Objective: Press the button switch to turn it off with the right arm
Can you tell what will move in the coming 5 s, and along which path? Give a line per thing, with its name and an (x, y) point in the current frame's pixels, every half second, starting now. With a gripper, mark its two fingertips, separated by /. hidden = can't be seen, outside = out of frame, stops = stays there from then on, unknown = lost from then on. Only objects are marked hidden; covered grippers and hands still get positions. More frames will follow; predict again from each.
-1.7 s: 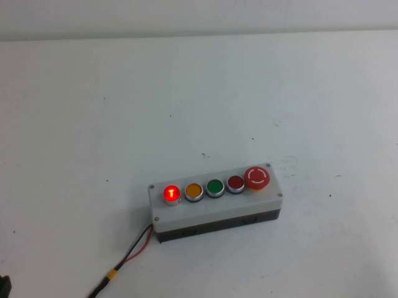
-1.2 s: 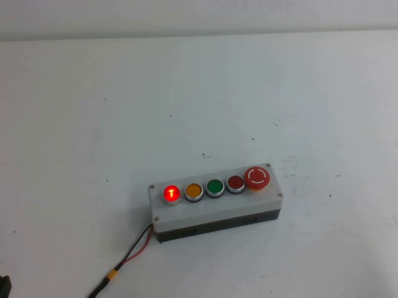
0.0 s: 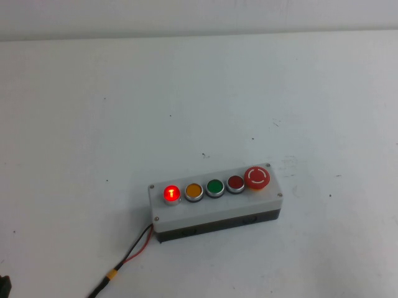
robot's right gripper: outside outside (275, 210)/(275, 210) (169, 170)/(169, 170) (157, 175)/(157, 175) (161, 173)/(161, 173) (163, 172)/(163, 172) (164, 174)/(164, 174) (164, 162)/(164, 162) (237, 111)/(237, 111) (343, 193)/(343, 193)

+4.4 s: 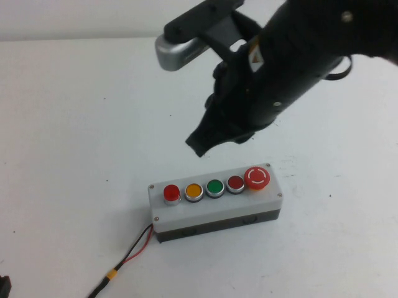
robot's right gripper: (210, 110)/(210, 110) (333, 181)/(333, 181) (342, 195)/(342, 195) outside outside outside outside stops

